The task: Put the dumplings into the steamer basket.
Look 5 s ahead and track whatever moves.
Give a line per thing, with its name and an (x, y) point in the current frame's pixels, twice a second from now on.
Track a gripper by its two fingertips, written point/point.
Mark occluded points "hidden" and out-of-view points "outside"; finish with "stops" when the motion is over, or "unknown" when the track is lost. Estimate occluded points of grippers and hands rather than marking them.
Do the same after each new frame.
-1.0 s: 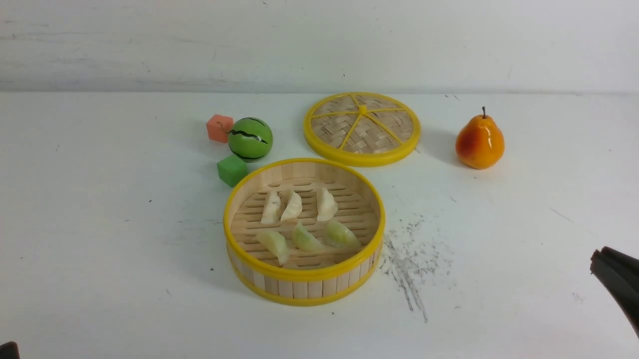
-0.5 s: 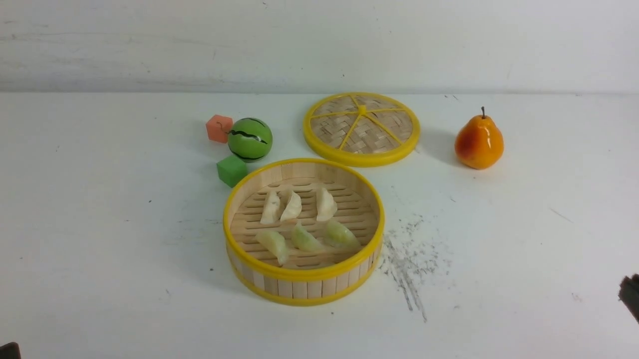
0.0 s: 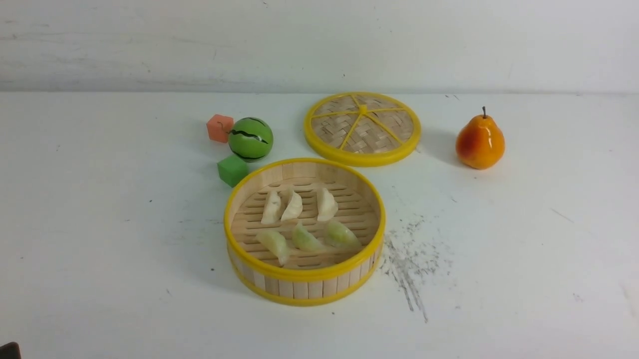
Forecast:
robot's left gripper: outside/(4, 353) outside/(5, 353) outside/(6, 354) outside outside outside stops

